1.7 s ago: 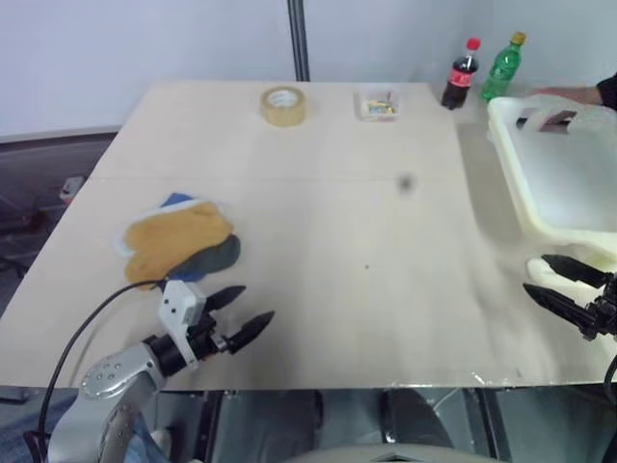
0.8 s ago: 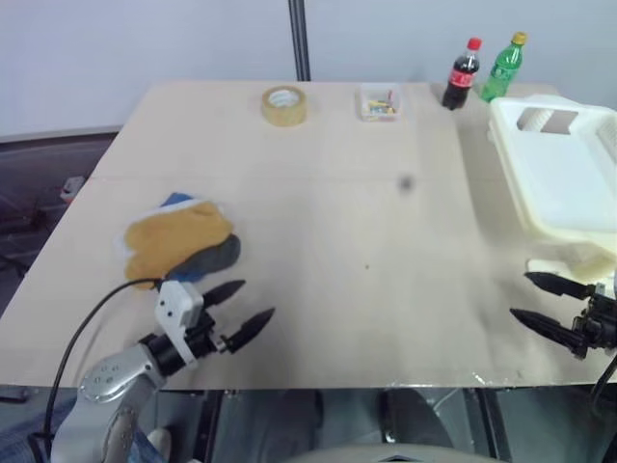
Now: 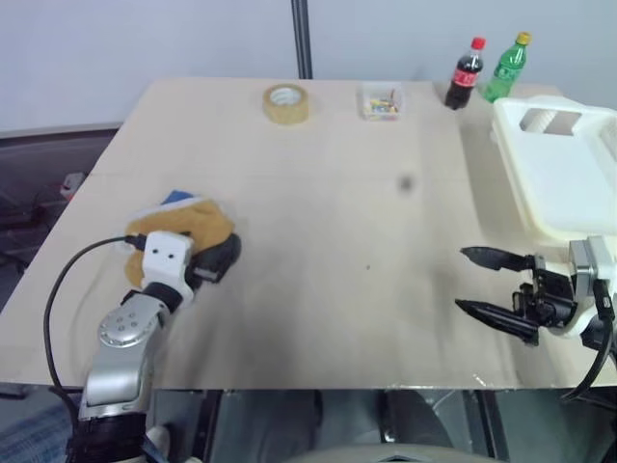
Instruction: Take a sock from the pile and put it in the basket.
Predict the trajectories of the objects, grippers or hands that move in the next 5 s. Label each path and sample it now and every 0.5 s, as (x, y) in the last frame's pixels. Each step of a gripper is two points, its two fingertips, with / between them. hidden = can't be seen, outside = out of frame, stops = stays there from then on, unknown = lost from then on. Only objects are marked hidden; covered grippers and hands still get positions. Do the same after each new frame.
mustard yellow sock: (176, 247) (222, 243) (267, 239) (358, 256) (351, 253) (277, 217) (286, 217) (327, 231) (380, 265) (397, 282) (397, 282)
left gripper: (188, 232)/(234, 235) (241, 234)/(267, 237) (294, 235)/(300, 238) (382, 259)/(392, 269) (367, 242)/(393, 275) (258, 213)/(288, 236) (263, 227)/(285, 244) (308, 244)/(317, 254) (354, 276)/(359, 285) (365, 272)/(373, 300) (301, 232)/(324, 259)
right gripper: (460, 251)/(454, 301) (459, 253)/(451, 302) (458, 255)/(447, 304) (464, 253)/(450, 298) (470, 249)/(455, 298) (464, 236)/(448, 287) (460, 237)/(445, 288) (460, 242)/(445, 292) (463, 246)/(446, 295) stops

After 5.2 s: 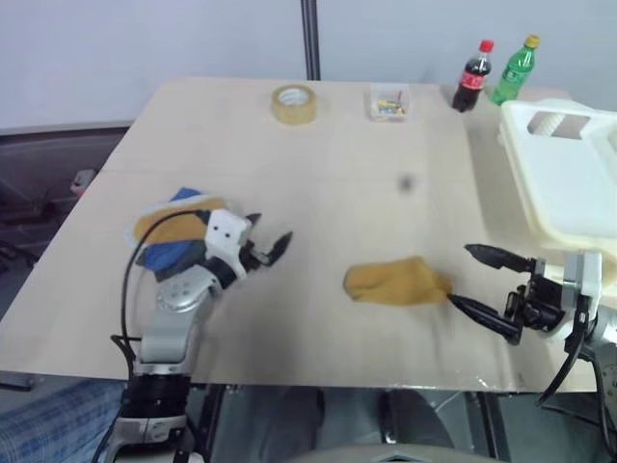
left gripper: (261, 213)/(292, 231) (206, 216)/(248, 228) (198, 213)/(241, 223) (189, 210)/(233, 218) (183, 210)/(226, 217) (184, 213)/(210, 217) (193, 215)/(209, 218) (203, 213)/(236, 219) (214, 217)/(228, 221) (212, 218)/(235, 224) (218, 220)/(230, 224)
right gripper: (464, 247)/(447, 295) (458, 247)/(443, 296) (456, 251)/(441, 299) (455, 255)/(439, 302) stops

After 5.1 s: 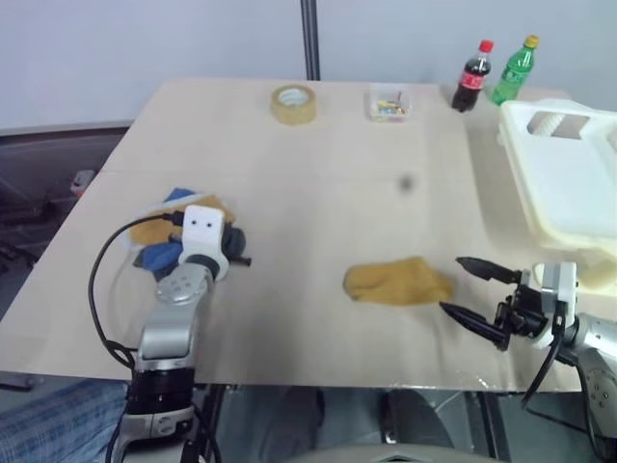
mustard yellow sock: (183, 221) (198, 205) (261, 206) (325, 207) (359, 206) (362, 206) (365, 206) (372, 216) (400, 259) (397, 270) (393, 280)
left gripper: (220, 221)/(228, 224) (228, 190)/(236, 192) (280, 182)/(292, 185) (331, 174)/(348, 179) (333, 171)/(350, 178) (329, 184)/(342, 189) (324, 196)/(334, 201) (325, 217)/(332, 221) (350, 260)/(357, 263) (335, 271)/(348, 277) (321, 281)/(339, 291)
right gripper: (455, 258)/(440, 303) (454, 260)/(438, 305) (457, 251)/(437, 293) (461, 242)/(437, 281) (459, 219)/(433, 251) (437, 219)/(422, 243) (414, 218)/(411, 235) (409, 225)/(411, 235) (448, 262)/(449, 266) (427, 251)/(420, 266) (406, 240)/(391, 265)

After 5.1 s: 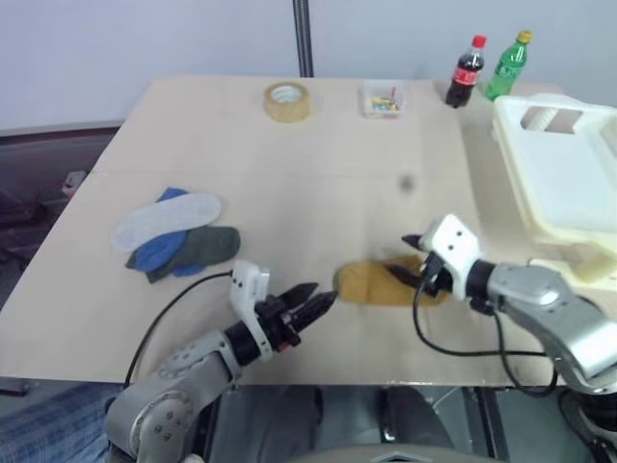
mustard yellow sock: (392, 283) (393, 284) (399, 284) (393, 284) (390, 285) (390, 286) (395, 285) (404, 284) (411, 282) (415, 282) (417, 282)
mustard yellow sock: (392, 282) (393, 283) (399, 282) (393, 283) (390, 284) (390, 285) (395, 283) (404, 282) (410, 279) (414, 280) (416, 280)
left gripper: (318, 284)/(337, 293) (334, 285)/(344, 288) (364, 277)/(367, 271) (353, 278)/(361, 273) (348, 279)/(358, 275) (355, 279)/(364, 276) (367, 280)/(376, 277) (380, 279)/(388, 275) (386, 273)/(393, 270) (396, 269)/(403, 269) (405, 268)/(412, 270)
right gripper: (402, 237)/(385, 265) (401, 258)/(388, 286) (398, 258)/(385, 286) (395, 257)/(382, 285) (395, 258)/(381, 286) (392, 258)/(378, 286) (389, 257)/(377, 285) (389, 256)/(380, 285) (424, 243)/(411, 273) (434, 236)/(415, 267) (425, 237)/(404, 271)

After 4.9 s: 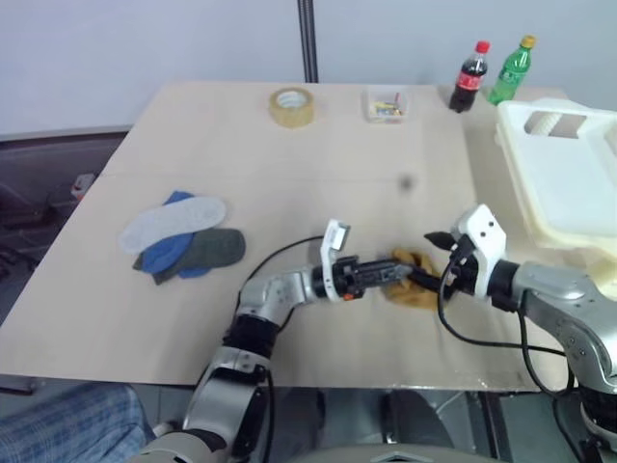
mustard yellow sock: (417, 282) (417, 282) (415, 282) (412, 282) (407, 282) (407, 284) (470, 248) (570, 191) (590, 189) (588, 195) (584, 194)
mustard yellow sock: (416, 280) (416, 280) (415, 281) (412, 281) (407, 281) (407, 283) (470, 247) (570, 190) (592, 189) (593, 196) (592, 196)
left gripper: (405, 267)/(412, 269) (405, 270)/(412, 275) (405, 268)/(411, 274) (398, 264)/(405, 269) (368, 269)/(379, 291) (358, 260)/(370, 289) (371, 236)/(384, 267) (394, 207)/(410, 241) (385, 200)/(402, 231) (359, 199)/(379, 225) (302, 230)/(325, 250)
right gripper: (424, 235)/(405, 271) (430, 244)/(402, 269) (443, 252)/(412, 269) (426, 270)/(400, 284) (409, 279)/(403, 284) (408, 282)/(405, 286) (471, 246)/(472, 252) (572, 189)/(577, 198) (573, 176)/(563, 190) (537, 165)/(504, 190) (471, 259)/(450, 293)

